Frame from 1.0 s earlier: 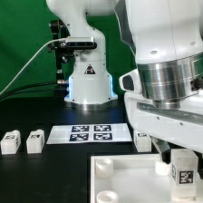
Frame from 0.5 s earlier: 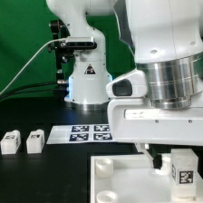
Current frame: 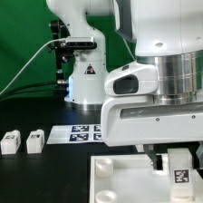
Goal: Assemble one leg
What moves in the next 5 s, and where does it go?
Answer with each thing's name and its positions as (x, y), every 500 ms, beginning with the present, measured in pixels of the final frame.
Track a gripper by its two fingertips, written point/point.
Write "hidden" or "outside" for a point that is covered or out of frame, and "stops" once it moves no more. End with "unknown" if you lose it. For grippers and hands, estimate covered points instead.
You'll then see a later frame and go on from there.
white table leg with marker tags: (181, 174) (182, 175) (185, 176) stops
gripper: (161, 169)/(194, 167) (170, 165)/(189, 169) (176, 164)/(182, 173) (172, 163)/(191, 179) (160, 168)/(201, 176) (156, 175)/(201, 171) (170, 172)/(190, 173) (178, 168)/(189, 177) (184, 167)/(187, 181) (183, 163)/outside (159, 169)/(201, 177)

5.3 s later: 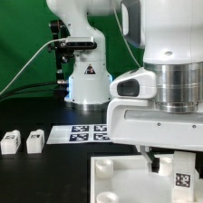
white table leg with marker tags: (183, 177) (183, 177) (184, 177) (184, 177) (184, 177) (183, 177) (183, 177) (183, 177) (178, 177) (172, 176) (168, 176)
white square tabletop with sockets: (144, 184) (144, 184) (145, 183) (144, 183) (143, 183) (143, 183) (143, 183) (143, 183) (139, 182) (135, 181) (131, 180)
gripper: (157, 171)/(201, 176) (172, 171)/(191, 176) (178, 169)/(187, 178) (183, 168)/(185, 180) (183, 162)/(196, 184) (179, 162)/outside (166, 170)/outside (164, 176)/(200, 177) (164, 174)/(184, 178) (156, 173)/(176, 178) (148, 169)/(188, 180)

